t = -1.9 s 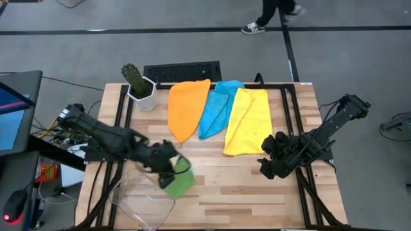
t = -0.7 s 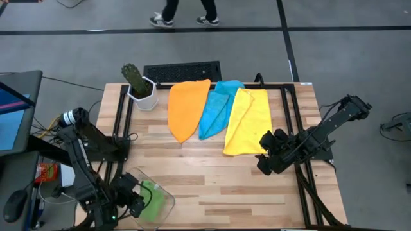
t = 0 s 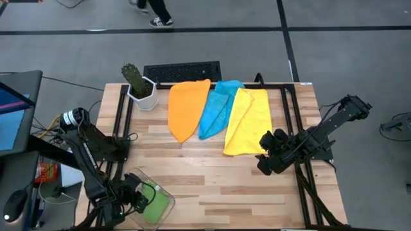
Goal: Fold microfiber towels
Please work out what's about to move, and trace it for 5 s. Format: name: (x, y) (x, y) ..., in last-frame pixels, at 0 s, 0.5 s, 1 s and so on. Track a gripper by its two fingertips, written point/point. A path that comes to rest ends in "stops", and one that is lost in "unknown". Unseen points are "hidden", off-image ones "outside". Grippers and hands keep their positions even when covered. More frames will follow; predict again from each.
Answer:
robot's left gripper: (143, 197)/(144, 198) (131, 193)/(139, 197) (140, 186)/(148, 189) (167, 146)/(174, 151) (181, 136)/(187, 144) (181, 133)/(187, 140) (174, 137)/(180, 145) (178, 142)/(178, 143) (181, 131)/(181, 132) (180, 136)/(183, 144) (181, 137)/(184, 146)
robot's right gripper: (256, 157)/(262, 146) (256, 157)/(262, 146) (249, 152)/(255, 142) (238, 139)/(243, 128) (238, 137)/(242, 126) (241, 137)/(244, 125) (240, 133)/(245, 122) (237, 131)/(241, 120) (228, 124)/(232, 113) (229, 124)/(233, 113) (231, 122)/(235, 111)

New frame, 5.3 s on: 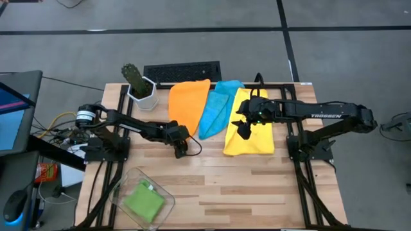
orange towel: (187, 108) (187, 108) (188, 110) (189, 113) (186, 110) (186, 107) (190, 108) (191, 111) (187, 115) (182, 118) (181, 119)
robot's left gripper: (181, 139)/(184, 147) (182, 146)/(182, 146) (183, 125)/(183, 125) (184, 109)/(184, 109) (184, 96)/(184, 96) (184, 90)/(184, 90) (188, 97)/(188, 97) (180, 97)/(180, 97) (175, 95)/(175, 95) stops
robot's right gripper: (232, 123)/(237, 113) (231, 123)/(236, 112) (218, 124)/(220, 113) (202, 122)/(205, 111) (200, 119)/(206, 108) (191, 123)/(198, 113) (187, 118)/(195, 110) (200, 114)/(208, 107) (196, 112)/(205, 104) (192, 117)/(197, 109) (193, 120)/(197, 114)

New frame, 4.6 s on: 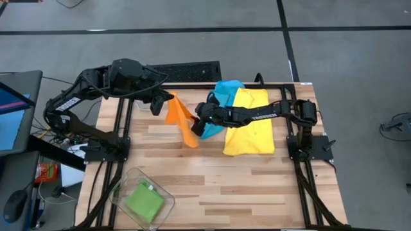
orange towel: (181, 119) (181, 119) (183, 118) (200, 139) (209, 144) (212, 150) (214, 175) (224, 157) (225, 156) (227, 177) (227, 138)
robot's left gripper: (174, 96)/(174, 96) (175, 95)/(175, 95) (170, 98)/(170, 98) (158, 128)/(158, 128) (173, 141)/(173, 141) (178, 130)/(178, 130) (178, 174)/(178, 174) (186, 130)/(186, 130) (183, 159)/(183, 159) (184, 198)/(184, 198) (190, 141)/(190, 141)
robot's right gripper: (192, 117)/(196, 110) (194, 119)/(196, 114) (203, 113)/(203, 113) (246, 137)/(246, 137) (251, 152)/(251, 151) (259, 144)/(259, 144) (267, 176)/(267, 176) (271, 135)/(271, 135) (268, 159)/(268, 159) (271, 203)/(271, 203) (264, 139)/(264, 139)

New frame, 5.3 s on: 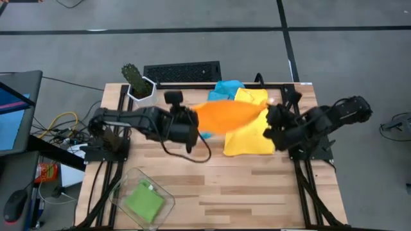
orange towel: (227, 116) (225, 126) (222, 169) (221, 175) (221, 173) (222, 171) stops
robot's left gripper: (188, 108)/(188, 108) (187, 130)/(187, 130) (180, 184)/(180, 184) (178, 191)/(178, 191) (180, 174)/(180, 174) (182, 167)/(182, 167) (183, 164)/(183, 164) (184, 164)/(184, 164) (183, 164)/(185, 168) (196, 159)/(199, 164) (195, 168)/(195, 168)
robot's right gripper: (267, 104)/(267, 104) (265, 137)/(265, 137) (263, 190)/(263, 190) (263, 195)/(263, 195) (260, 176)/(260, 176) (257, 167)/(257, 167) (257, 165)/(257, 164) (256, 161)/(256, 160) (254, 161)/(256, 154) (249, 155)/(251, 149) (252, 177)/(252, 176)

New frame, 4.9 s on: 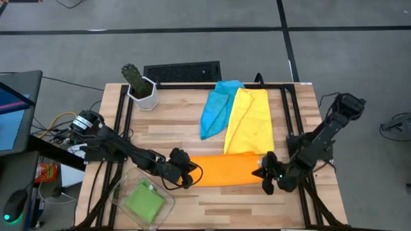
orange towel: (222, 169) (220, 169) (220, 169) (218, 169) (218, 168) (218, 165) (218, 162) (219, 162) (219, 163) (220, 163) (222, 164)
robot's left gripper: (197, 167)/(197, 167) (188, 169)/(188, 170) (187, 174)/(187, 174) (183, 178)/(183, 178) (183, 174)/(183, 174) (185, 167)/(185, 167) (187, 159)/(187, 159) (196, 168)/(196, 168) stops
robot's right gripper: (252, 174)/(252, 174) (250, 180)/(250, 180) (250, 180)/(250, 180) (248, 180)/(248, 179) (245, 181)/(245, 180) (243, 173)/(243, 172) (243, 171)/(243, 171) (234, 173)/(234, 172) (233, 177)/(233, 177) (220, 179)/(220, 178) (224, 180)/(224, 180)

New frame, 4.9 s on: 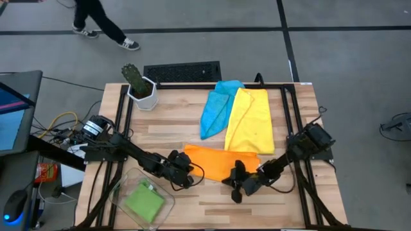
robot's left gripper: (193, 168)/(193, 168) (193, 169)/(193, 169) (199, 168)/(199, 168) (189, 170)/(189, 170) (189, 171)/(189, 171) (189, 166)/(189, 166) (185, 163)/(185, 163) (182, 164)/(182, 164) (183, 164)/(183, 164) (184, 163)/(184, 163) (203, 168)/(203, 168)
robot's right gripper: (222, 182)/(222, 182) (239, 185)/(239, 184) (242, 186)/(242, 186) (241, 186)/(241, 186) (224, 177)/(224, 176) (221, 175)/(221, 175) (220, 170)/(220, 170) (218, 176)/(218, 175) (212, 177)/(212, 176) (225, 176)/(225, 176) (245, 183)/(246, 182)

